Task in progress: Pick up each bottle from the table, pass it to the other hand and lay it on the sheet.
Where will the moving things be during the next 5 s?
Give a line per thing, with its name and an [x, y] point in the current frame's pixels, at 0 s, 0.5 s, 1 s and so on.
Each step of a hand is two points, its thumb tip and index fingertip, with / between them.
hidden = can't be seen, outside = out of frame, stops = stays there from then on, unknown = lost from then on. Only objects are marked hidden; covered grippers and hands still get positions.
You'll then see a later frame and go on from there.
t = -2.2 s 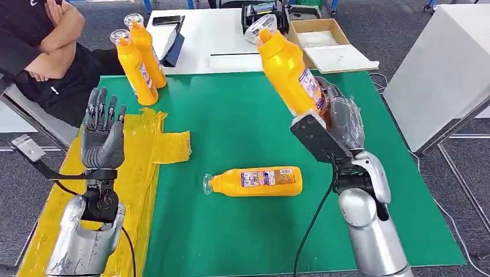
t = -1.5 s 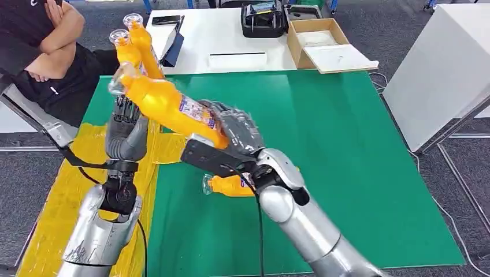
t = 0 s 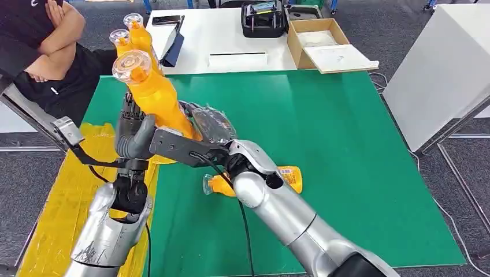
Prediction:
orange detergent bottle: [161, 103] [162, 103] [167, 103] [175, 105] [183, 107] [188, 109] [193, 111] [196, 114] stops
left robot hand: [152, 116]/[141, 92] [158, 116]/[138, 81] [162, 113]/[136, 73] [168, 122]/[146, 73] [175, 131]/[155, 72] [181, 136]/[164, 78] [186, 139]/[173, 85] [192, 144]/[182, 89] [198, 150]/[191, 89] [204, 155]/[193, 84] [201, 154]/[190, 85]
right robot hand: [175, 133]/[178, 102] [173, 132]/[181, 100] [173, 130]/[185, 99] [179, 132]/[191, 102] [185, 134]/[198, 105] [189, 135]/[202, 106] [192, 136]/[207, 106] [195, 137]/[211, 107] [197, 138]/[214, 109] [196, 138]/[214, 109] [193, 138]/[211, 108]

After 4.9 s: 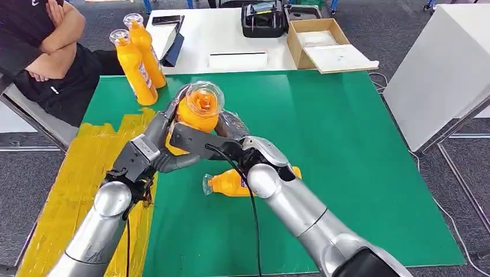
orange detergent bottle: [196, 117] [197, 116] [198, 116] [197, 116] [195, 117] [189, 120] [179, 123] [152, 125] [121, 126] [131, 144] [141, 162]
left robot hand: [201, 154]/[189, 86] [200, 153]/[191, 80] [198, 152]/[194, 80] [194, 149]/[193, 88] [192, 149]/[189, 91] [187, 153]/[178, 99] [176, 156]/[161, 108] [154, 147]/[131, 108] [130, 135]/[100, 106] [145, 156]/[131, 125] [159, 176]/[161, 145]
right robot hand: [193, 138]/[211, 109] [193, 137]/[211, 108] [193, 137]/[211, 107] [194, 138]/[212, 108] [192, 138]/[210, 107] [188, 138]/[205, 103] [186, 140]/[194, 98] [212, 133]/[215, 89] [243, 123]/[245, 78] [291, 125]/[290, 83] [339, 127]/[335, 88]

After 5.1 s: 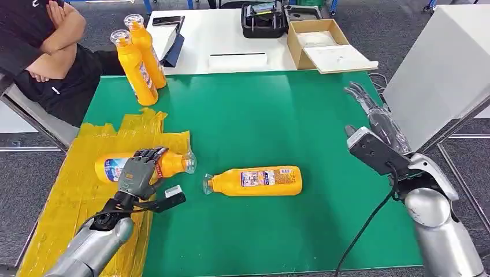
orange detergent bottle: [143, 166] [140, 171] [139, 171] [140, 168] [141, 165] [31, 169] [28, 69] [57, 49] [89, 55] [108, 58] [108, 57]
orange detergent bottle: [255, 182] [255, 182] [255, 182] [255, 182] [255, 182] [258, 172] [260, 169] [259, 162] [258, 153] [253, 142] [239, 128]
left robot hand: [162, 181]/[168, 148] [160, 186]/[168, 155] [157, 187]/[168, 151] [137, 157]/[135, 112] [117, 128]/[103, 74] [100, 116]/[88, 58] [94, 115]/[81, 54] [99, 117]/[89, 61] [107, 121]/[101, 70] [125, 134]/[115, 85] [155, 157]/[129, 104]
right robot hand: [348, 127]/[345, 89] [331, 138]/[329, 100] [312, 148]/[311, 110] [280, 165]/[285, 132] [249, 182]/[259, 155] [257, 187]/[271, 158] [261, 184]/[278, 159] [265, 176]/[279, 154] [269, 167]/[280, 147] [270, 158]/[277, 136] [262, 150]/[264, 119]
human hand on the left: [64, 8]/[53, 1] [69, 16]/[61, 9] [86, 46]/[95, 44] [86, 96]/[89, 103] [86, 147]/[83, 163] [16, 146]/[33, 159] [44, 87]/[62, 94] [55, 52]/[71, 54] [55, 26]/[69, 26] [54, 9]/[65, 6] [56, 7]/[59, 2]
human hand on the right: [38, 73]/[49, 80] [39, 75]/[50, 82] outside outside [52, 81]/[56, 90] [51, 79]/[55, 87] [59, 73]/[63, 83] [62, 76]/[66, 86] [63, 80]/[68, 92] [57, 81]/[65, 92] [43, 77]/[57, 86]

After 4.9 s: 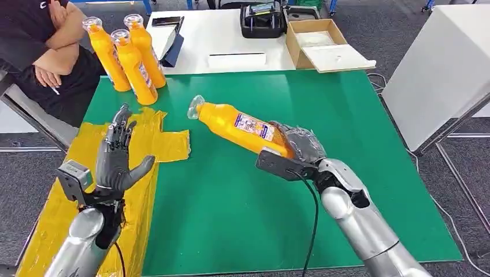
orange detergent bottle: [245, 130] [217, 119] [199, 109] [178, 114] [170, 110] [163, 108] [156, 112] [158, 112] [162, 114] [163, 114] [152, 104]
left robot hand: [152, 158]/[127, 105] [164, 156]/[139, 103] [161, 142]/[143, 95] [171, 137]/[155, 105] [169, 129]/[155, 97] [164, 121]/[155, 87] [162, 112]/[152, 76] [165, 112]/[159, 82] [173, 114]/[168, 83] [172, 112]/[166, 81] [164, 111]/[152, 74]
right robot hand: [266, 152]/[269, 122] [243, 143]/[244, 110] [227, 135]/[230, 103] [209, 140]/[210, 104] [203, 139]/[205, 103] [197, 139]/[199, 104] [190, 143]/[192, 110] [191, 143]/[194, 112] [194, 148]/[199, 113] [221, 150]/[223, 113] [260, 148]/[263, 112]
human hand on the left: [53, 5]/[59, 1] [67, 12]/[57, 5] stops
human hand on the right: [44, 77]/[58, 87] [40, 75]/[51, 83] stops

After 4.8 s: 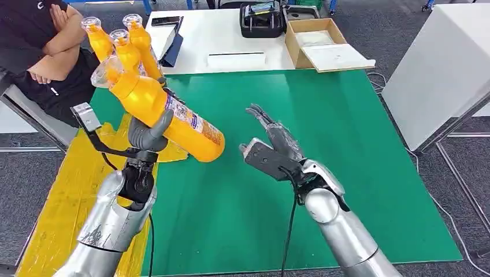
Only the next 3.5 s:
orange detergent bottle: [162, 112] [138, 92] [136, 132] [136, 154] [139, 169] stops
left robot hand: [171, 110]/[164, 79] [153, 112]/[133, 67] [155, 147]/[157, 110] [153, 168]/[158, 135] [154, 184]/[158, 151] [156, 182]/[156, 149] [138, 147]/[145, 118] [150, 104]/[156, 71]
right robot hand: [241, 147]/[246, 109] [289, 149]/[289, 116] [303, 142]/[299, 107] [297, 136]/[292, 101] [291, 130]/[285, 96] [289, 128]/[283, 96] [294, 128]/[288, 95] [299, 120]/[301, 78]
human hand on the left: [64, 11]/[54, 5] [65, 12]/[55, 5] [66, 11]/[56, 5] [66, 11]/[56, 5] [67, 12]/[57, 5] [71, 14]/[61, 7] [87, 49]/[96, 52] [102, 108]/[102, 125]
human hand on the right: [38, 76]/[49, 83] [39, 76]/[50, 83] [40, 75]/[51, 83] [40, 75]/[51, 83] [41, 75]/[51, 83] [43, 77]/[55, 84] outside [92, 67]/[96, 78]

